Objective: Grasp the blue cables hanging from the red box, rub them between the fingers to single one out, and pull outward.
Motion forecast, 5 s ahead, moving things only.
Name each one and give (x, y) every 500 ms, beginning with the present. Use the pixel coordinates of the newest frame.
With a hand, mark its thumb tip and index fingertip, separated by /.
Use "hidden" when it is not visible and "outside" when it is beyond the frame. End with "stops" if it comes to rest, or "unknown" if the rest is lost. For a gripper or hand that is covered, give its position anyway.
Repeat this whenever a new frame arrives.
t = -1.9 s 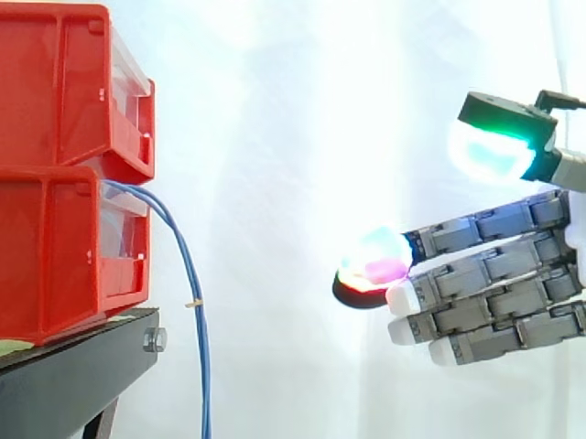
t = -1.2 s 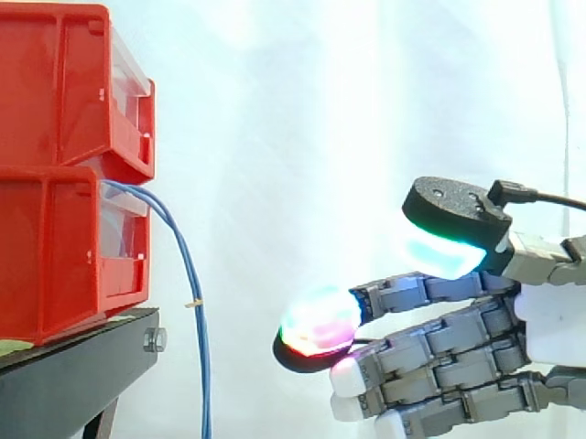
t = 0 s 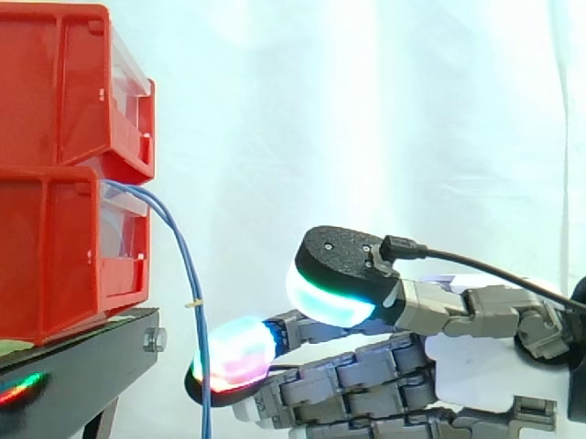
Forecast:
blue cables: (192, 284) (193, 284) (199, 284) (204, 280) (218, 277) (235, 265) (248, 263) (262, 268) (292, 250) (312, 214) (312, 186)
robot hand with glowing fingertips: (302, 291)/(216, 365) (269, 311)/(186, 378) (248, 326)/(177, 393) (241, 311)/(175, 388) (250, 272)/(189, 359) (243, 243)/(196, 313) (252, 265)/(216, 312) (279, 290)/(249, 344) (300, 222)/(281, 303) (311, 182)/(292, 238) (302, 139)/(282, 187)

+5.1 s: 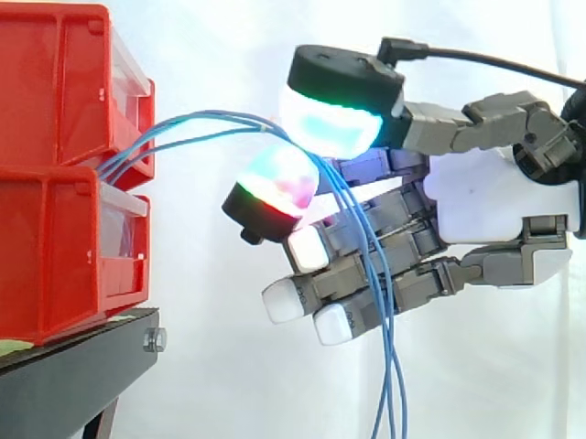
blue cables: (312, 181) (323, 176) (327, 183) (327, 190) (336, 182) (336, 172) (347, 166) (350, 168) (348, 166) (366, 179) (368, 182)
robot hand with glowing fingertips: (299, 130)/(280, 177) (295, 119)/(286, 169) (307, 136)/(295, 184) (320, 156)/(302, 193) (318, 132)/(305, 178) (315, 109)/(307, 162) (333, 108)/(322, 153) (352, 143)/(327, 149) (350, 101)/(322, 145) (331, 93)/(330, 166) (353, 141)/(339, 181)

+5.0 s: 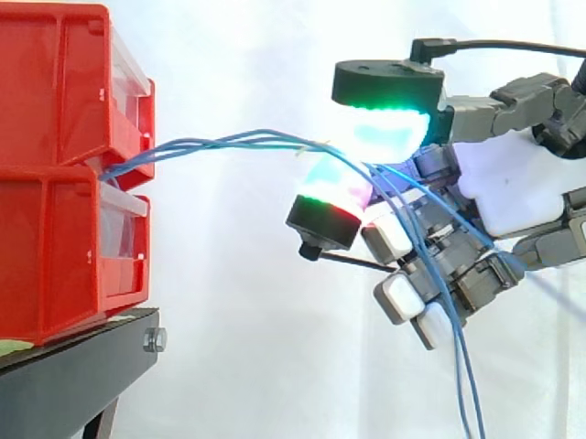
blue cables: (368, 182) (374, 182) (381, 182) (384, 179) (383, 173) (386, 172) (396, 183) (400, 189) (383, 190) (351, 199) (327, 206)
robot hand with glowing fingertips: (353, 141)/(339, 181) (355, 136)/(344, 178) (358, 132)/(350, 175) (362, 126)/(353, 170) (367, 120)/(351, 162) (365, 118)/(354, 163) (370, 134)/(372, 183) (403, 160)/(390, 198) (416, 159)/(392, 192) (396, 136)/(392, 186) (380, 117)/(393, 180)

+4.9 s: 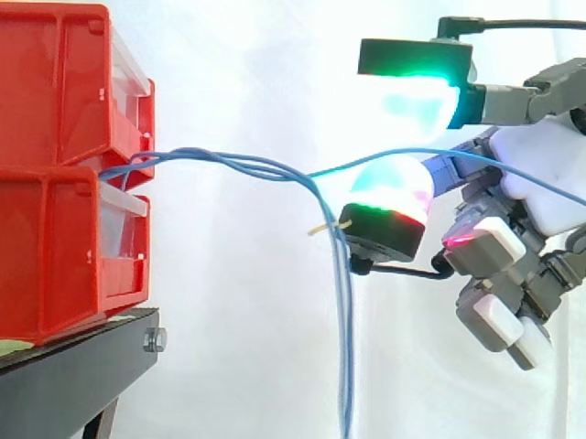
blue cables: (325, 206) (333, 207) (329, 208) (331, 212) (326, 216) (323, 219) (328, 222) (293, 305) (277, 317) (271, 314) (270, 312)
robot hand with glowing fingertips: (380, 118)/(392, 181) (380, 112)/(396, 174) (396, 126)/(400, 178) (407, 139)/(407, 186) (406, 141)/(410, 189) (407, 147)/(410, 191) (412, 157)/(415, 199) (441, 287)/(443, 327) (416, 269)/(413, 308) (392, 235)/(385, 275) (390, 230)/(382, 270)

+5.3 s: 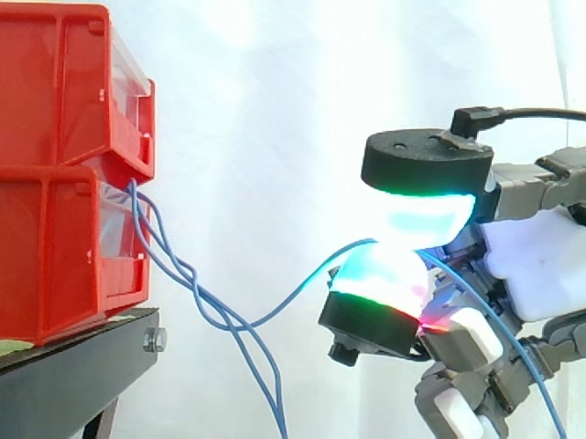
blue cables: (270, 311) (270, 311) (270, 313) (266, 313) (241, 304) (197, 285) stops
robot hand with glowing fingertips: (389, 227)/(381, 267) (389, 230)/(382, 269) (391, 234)/(383, 273) (392, 238)/(385, 278) outside outside (491, 428)/(488, 437) stops

